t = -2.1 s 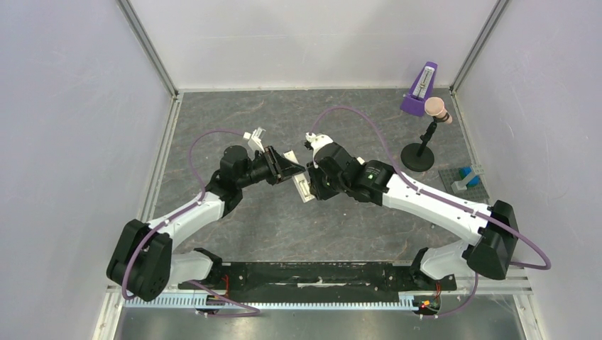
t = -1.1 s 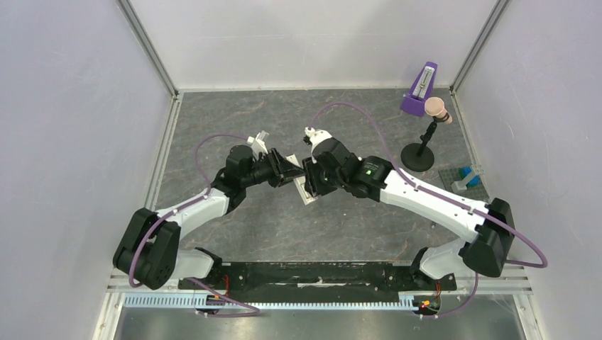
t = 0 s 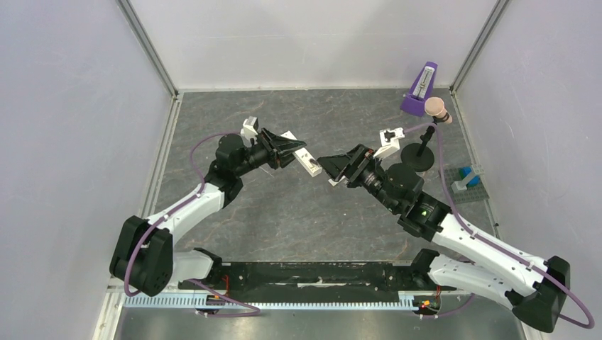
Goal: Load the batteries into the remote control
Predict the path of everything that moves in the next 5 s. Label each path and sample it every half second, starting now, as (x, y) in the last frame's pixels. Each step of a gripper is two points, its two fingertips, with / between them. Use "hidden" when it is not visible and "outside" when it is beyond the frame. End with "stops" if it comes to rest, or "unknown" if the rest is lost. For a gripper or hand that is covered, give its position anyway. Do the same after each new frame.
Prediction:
robot's right gripper: (319, 157)/(333, 161) (317, 157)/(330, 161) (312, 158)/(326, 161) (319, 154)/(329, 157) (317, 155)/(325, 158) (311, 157)/(320, 161) (318, 154)/(325, 157) (316, 157)/(323, 160) (313, 159)/(320, 161) (314, 160)/(328, 164) (374, 167)/(390, 177)

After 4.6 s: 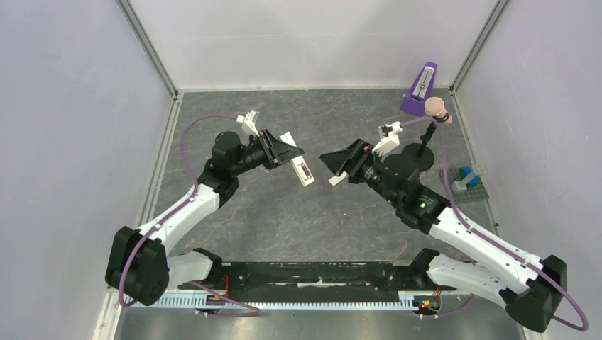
white remote control: (297, 159) (297, 159) (297, 159) (300, 153) (303, 148) (305, 145) (305, 144) (304, 144) (303, 144) (301, 148) (300, 150)
small black battery: (306, 171) (304, 170) (304, 170) (308, 164) (310, 160) (311, 156) (311, 155) (311, 155) (309, 156) (308, 159) (306, 161)
robot's left gripper: (300, 152)/(302, 150) (300, 152)/(303, 151) (300, 152)/(303, 151) (302, 146)/(305, 144) (308, 140)/(311, 138) (308, 138)/(310, 137) (308, 138)/(310, 136) (308, 138)/(310, 136) (306, 137)/(309, 136) (304, 144)/(307, 142) (302, 143)/(305, 141)
robot's right gripper: (322, 155)/(337, 159) (395, 179)/(410, 191) (420, 209)/(435, 223) (429, 207)/(444, 219) (450, 205)/(468, 224) (456, 217)/(467, 233) (456, 217)/(465, 229) (456, 214)/(461, 222) (448, 206)/(458, 222) (446, 209)/(455, 224) (445, 211)/(455, 229)

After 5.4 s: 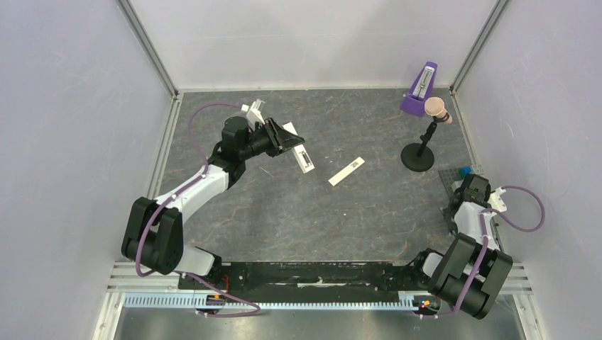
white remote control: (298, 147) (298, 148) (298, 148) (297, 148) (294, 153) (291, 161) (289, 169) (290, 173) (292, 176) (285, 171) (280, 170)
small black battery: (306, 159) (306, 159) (305, 159) (304, 159) (301, 164) (298, 171) (296, 179) (297, 185) (299, 189) (293, 182) (289, 180)
small black battery: (433, 224) (433, 224) (433, 224) (431, 223) (411, 218) (386, 216) (369, 216) (369, 217) (370, 218) (362, 207) (360, 200)
robot's left gripper: (301, 142)/(303, 140) (300, 143)/(303, 141) (299, 142)/(302, 140) (299, 141)/(302, 139) (295, 145)/(298, 143) (291, 158)/(294, 156) (289, 163)/(293, 161) (300, 170)/(302, 171) (298, 169)/(300, 171) (286, 161)/(289, 162) (282, 160)/(286, 161)
robot's right gripper: (446, 220)/(454, 233) (445, 221)/(450, 230) (435, 215)/(446, 230) (434, 219)/(436, 221) (413, 211)/(413, 212) (380, 210)/(381, 211) (367, 213)/(384, 215) (370, 217)/(381, 217) (372, 214)/(373, 214) (362, 205)/(363, 205) (365, 196)/(366, 198)

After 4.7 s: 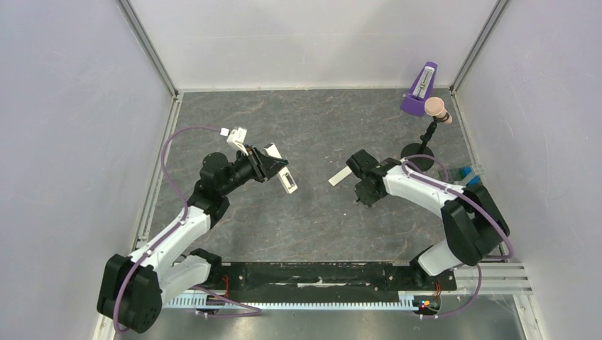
white remote control: (281, 169) (279, 170) (278, 170) (277, 168) (276, 169) (276, 171) (276, 168) (285, 159) stops
small black battery: (290, 179) (288, 181) (286, 180) (284, 179) (283, 180) (283, 181) (283, 179) (295, 170) stops
small black battery: (359, 200) (361, 199) (361, 199) (361, 199) hidden hidden hidden (303, 161) (297, 164) (294, 166) (294, 168)
robot's left gripper: (283, 160)/(287, 160) (282, 162)/(285, 162) (280, 162)/(284, 162) (278, 159)/(281, 160) (277, 161)/(281, 161) (276, 162)/(280, 163) (276, 160)/(280, 161) (288, 150)/(290, 149) stops
robot's right gripper: (362, 198)/(363, 199) (363, 190)/(369, 201) (357, 178)/(375, 182) (359, 198)/(368, 182) (362, 201)/(365, 187) (361, 199)/(362, 198) (348, 184)/(348, 184) (304, 164)/(305, 164) (293, 163)/(294, 162) (295, 166)/(295, 165) (295, 169)/(296, 168)

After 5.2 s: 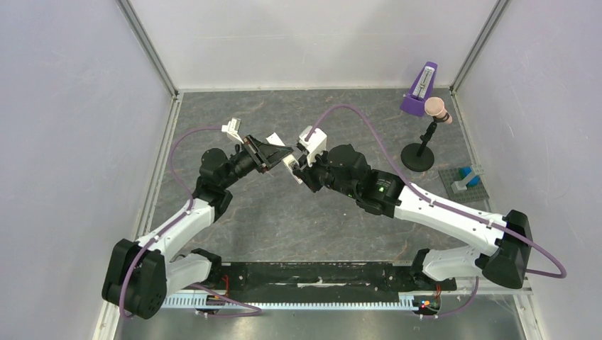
white remote control: (286, 158) (286, 158) (287, 157) (287, 155) (284, 148) (276, 144) (275, 145) (273, 146) (272, 147) (272, 144) (272, 141)
small black battery: (296, 169) (296, 170) hidden (299, 164) (296, 158) (291, 153) (290, 154) (289, 155) hidden hidden hidden
small black battery: (294, 169) (294, 170) hidden (296, 166) (294, 160) (289, 156) (288, 157) (287, 158) (286, 158) (285, 157) hidden
robot's left gripper: (291, 150)/(292, 148) (291, 151)/(293, 149) (292, 150)/(293, 148) (291, 146)/(292, 144) (287, 139)/(288, 138) (278, 134)/(279, 133) (276, 135)/(277, 134) (275, 137)/(276, 135) (274, 138)/(275, 136) (274, 136)/(275, 133) (275, 134)/(274, 130)
robot's right gripper: (295, 170)/(296, 169) (294, 171)/(297, 168) (289, 172)/(301, 161) (302, 145)/(324, 139) (294, 143)/(315, 152) (286, 146)/(305, 160) (280, 145)/(297, 160) (278, 149)/(293, 161) stops

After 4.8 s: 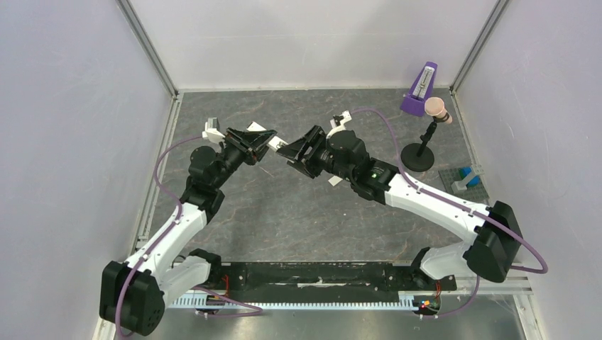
white remote control: (272, 141) (272, 142) (270, 144) (270, 146) (271, 146) (272, 146) (274, 151) (273, 157) (277, 173) stops
small black battery: hidden (287, 149) (285, 152) (285, 153) (286, 153) (285, 154) (286, 161) (283, 167) (286, 182) (290, 180) hidden
small black battery: hidden (285, 152) (283, 154) (283, 156) (284, 156) (283, 157) (284, 163) (281, 169) (284, 184) (288, 182) hidden
robot's left gripper: (274, 134)/(274, 130) (275, 135)/(274, 131) (272, 136)/(272, 132) (272, 137)/(272, 134) (272, 137)/(272, 134) (273, 136)/(274, 134) (277, 141)/(279, 141) (272, 148)/(275, 147) (277, 167)/(279, 164) stops
robot's right gripper: (279, 150)/(289, 160) (282, 152)/(291, 162) (283, 146)/(292, 157) (282, 150)/(287, 156) (281, 149)/(288, 156) (282, 144)/(294, 155) (297, 139)/(311, 144) (334, 170)/(356, 169) (339, 169)/(359, 170) (300, 183)/(317, 167) (283, 190)/(295, 174)

